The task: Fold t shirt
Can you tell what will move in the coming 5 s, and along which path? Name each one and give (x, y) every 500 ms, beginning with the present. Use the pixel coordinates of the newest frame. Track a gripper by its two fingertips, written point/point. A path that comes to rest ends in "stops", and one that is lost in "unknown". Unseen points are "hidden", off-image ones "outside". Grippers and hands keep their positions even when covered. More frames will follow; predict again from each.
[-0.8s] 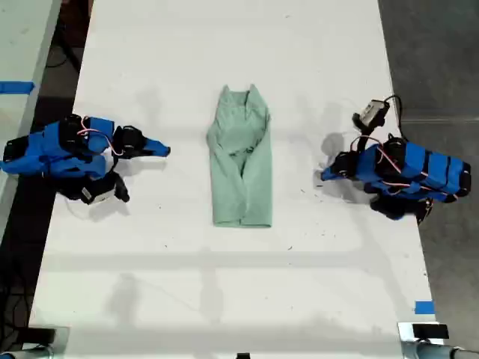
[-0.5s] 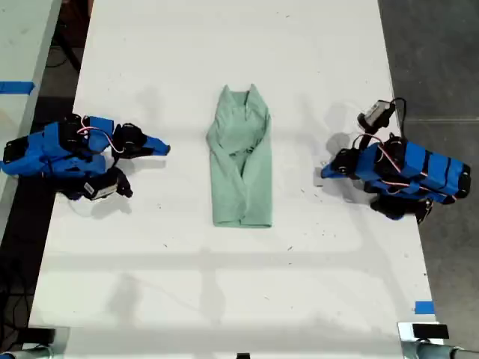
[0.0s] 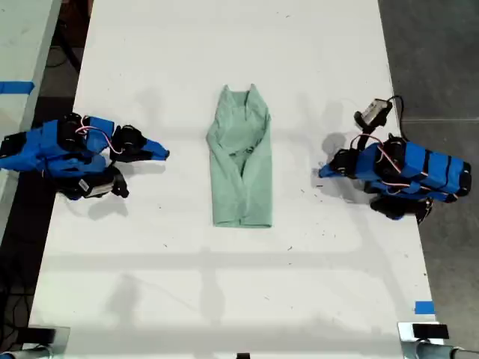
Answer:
light green t-shirt: (241, 159) (241, 159) (241, 159) (242, 163) (243, 157) (244, 150) (245, 144) stops
robot's left gripper: (171, 155)/(171, 155) (219, 201)/(219, 201) (227, 217)/(223, 216) (228, 223)/(228, 223) (216, 243)/(216, 243) (233, 149)/(232, 149) (218, 98)/(210, 103) (172, 61)/(172, 61) (161, 182)/(161, 182) (164, 173)/(164, 173) (166, 165)/(166, 165)
robot's right gripper: (321, 173)/(322, 174) (288, 186)/(290, 187) (270, 210)/(281, 209) (266, 221)/(268, 221) (255, 228)/(257, 228) (251, 141)/(252, 141) (264, 102)/(274, 106) (312, 90)/(317, 93) (318, 172)/(319, 173) (324, 180)/(325, 180) (324, 175)/(325, 176)

